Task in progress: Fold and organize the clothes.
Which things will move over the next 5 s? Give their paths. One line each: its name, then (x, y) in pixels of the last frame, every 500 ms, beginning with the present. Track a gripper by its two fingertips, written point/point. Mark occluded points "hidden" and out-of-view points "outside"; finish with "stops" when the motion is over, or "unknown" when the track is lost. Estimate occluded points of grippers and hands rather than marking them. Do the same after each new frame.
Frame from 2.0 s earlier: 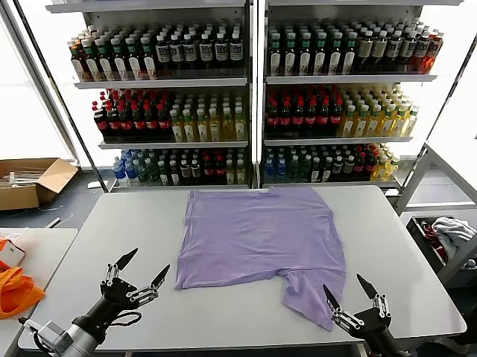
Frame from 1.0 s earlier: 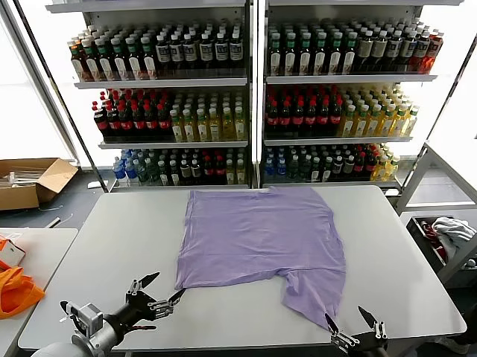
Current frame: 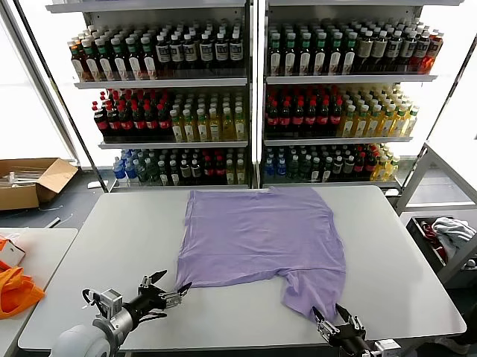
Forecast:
purple T-shirt: (265, 242) (265, 242) (265, 242) (264, 243) (265, 253) (259, 268) (257, 266) (255, 253) (255, 246) stops
robot's left gripper: (167, 273)/(190, 283) (175, 278)/(190, 284) (185, 284)/(187, 285) (186, 283)/(187, 283) (177, 287)/(179, 287) (167, 307)/(169, 308) (167, 297)/(168, 298) (168, 280)/(170, 281) (170, 264)/(172, 264) (173, 253)/(179, 255) (161, 250)/(180, 256)
robot's right gripper: (332, 310)/(315, 312) (325, 317)/(322, 317) (322, 316)/(320, 316) (320, 315)/(318, 315) (326, 326)/(324, 327) (324, 333)/(322, 333) (326, 298)/(324, 298) (331, 262)/(329, 262) (335, 240)/(333, 240) (323, 235)/(320, 236) (340, 238)/(321, 243)

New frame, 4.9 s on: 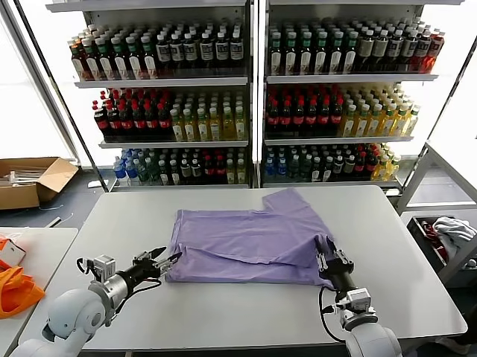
purple T-shirt: (255, 244) (255, 244) (255, 244) (255, 244) (255, 245) (253, 249) (247, 261) (239, 278) (237, 282) stops
robot's left gripper: (163, 249)/(180, 255) (161, 264)/(185, 271) (164, 270)/(188, 278) (162, 265)/(185, 270) (167, 270)/(176, 273) (168, 279)/(169, 279) (153, 291)/(154, 291) (136, 312)/(138, 312) (111, 304)/(130, 308) (113, 276)/(142, 283) (127, 253)/(152, 260)
robot's right gripper: (334, 238)/(319, 242) (361, 251)/(329, 257) (358, 275)/(327, 277) (346, 279)/(324, 279) (333, 279)/(329, 279) (328, 283)/(326, 283) (326, 302)/(324, 302) (322, 317)/(317, 319) (337, 285)/(313, 292) (331, 240)/(302, 251) (316, 209)/(290, 220)

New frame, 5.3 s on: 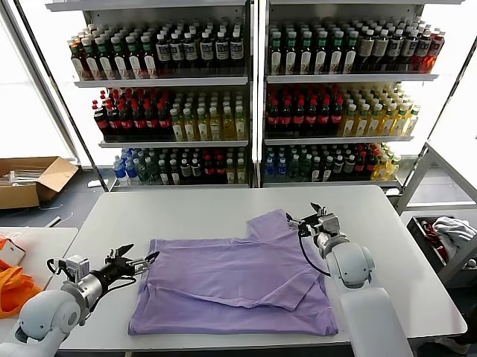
purple T-shirt: (237, 282) (237, 282) (237, 282) (237, 282) (236, 281) (236, 281) (236, 283) (236, 290) (237, 301) stops
robot's left gripper: (133, 245)/(157, 252) (139, 237)/(162, 242) (144, 235)/(166, 239) (156, 240)/(167, 242) (162, 244)/(164, 244) (162, 233)/(163, 233) (157, 232)/(159, 233) (150, 251)/(152, 252) (148, 286)/(150, 287) (131, 274)/(150, 280) (124, 287)/(155, 287)
robot's right gripper: (309, 204)/(285, 212) (298, 213)/(275, 218) (287, 215)/(269, 217) (278, 220)/(272, 221) (276, 222)/(274, 222) (277, 211)/(275, 211) (285, 208)/(283, 208) (299, 243)/(297, 244) (315, 287)/(313, 288) (327, 272)/(309, 277) (345, 267)/(311, 279)

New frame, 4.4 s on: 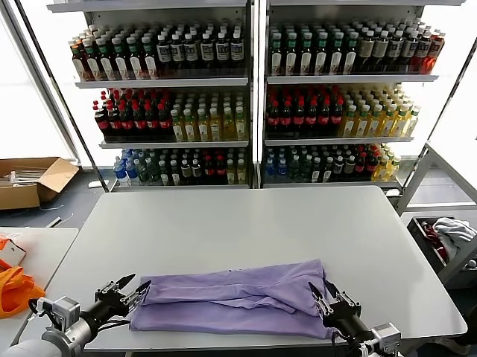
purple T-shirt: (237, 301) (237, 301) (237, 301) (236, 301) (225, 299) (172, 293) (146, 283) (164, 287) (170, 291) stops
robot's left gripper: (133, 276)/(148, 282) (125, 283)/(156, 284) (124, 300)/(152, 296) (143, 305)/(152, 304) (140, 301)/(143, 300) (82, 277)/(84, 277) (53, 235)/(56, 235) (134, 242)/(136, 242) (180, 267)/(182, 267) (180, 267)/(193, 265) (123, 253)/(151, 249)
robot's right gripper: (325, 277)/(311, 281) (343, 266)/(310, 278) (347, 270)/(312, 283) (347, 270)/(312, 283) (351, 268)/(316, 280) (361, 266)/(327, 276) (362, 266)/(327, 276) (358, 270)/(323, 280) (352, 274)/(318, 284) (349, 276)/(314, 286) (343, 275)/(308, 286)

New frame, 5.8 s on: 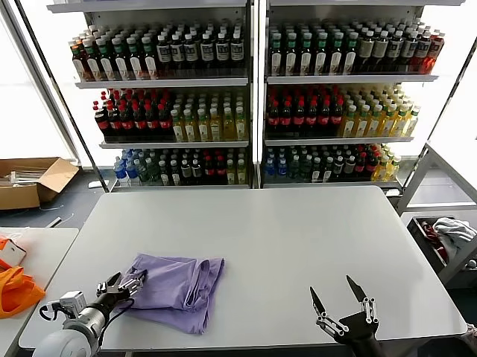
purple T-shirt: (173, 292) (173, 292) (158, 289) (99, 279) (87, 270) (159, 267) (181, 268) (194, 270) (195, 271) (200, 272) (216, 274)
robot's left gripper: (118, 274)/(144, 271) (136, 279)/(147, 277) (132, 271)/(135, 270) (52, 259)/(54, 258) (58, 238)/(61, 237) (190, 251)/(192, 251) (226, 244)/(239, 243) (180, 217)/(206, 214) (155, 213)/(183, 209) stops
robot's right gripper: (346, 278)/(311, 289) (344, 277)/(310, 288) (345, 277)/(311, 287) (344, 276)/(310, 286) (350, 277)/(315, 288) (355, 279)/(320, 289) (356, 279)/(323, 286) (295, 267)/(268, 270) (246, 273)/(228, 277) (235, 276)/(232, 277) (267, 275)/(265, 275)

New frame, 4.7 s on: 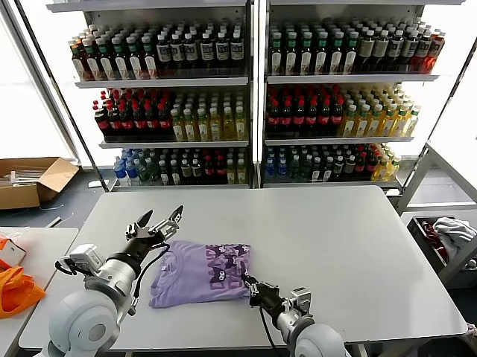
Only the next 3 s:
purple T-shirt: (201, 273) (225, 275) (240, 277) stops
robot's left gripper: (151, 212)/(179, 208) (156, 214)/(184, 210) (155, 215)/(184, 212) (152, 222)/(181, 219) (149, 224)/(178, 221) (135, 226)/(165, 224) (119, 233)/(151, 235)
robot's right gripper: (242, 276)/(240, 277) (283, 275)/(280, 275) (291, 258)/(271, 264) (278, 267)/(251, 273) (309, 230)/(278, 234) (377, 234)/(342, 236) (395, 254)/(358, 256)

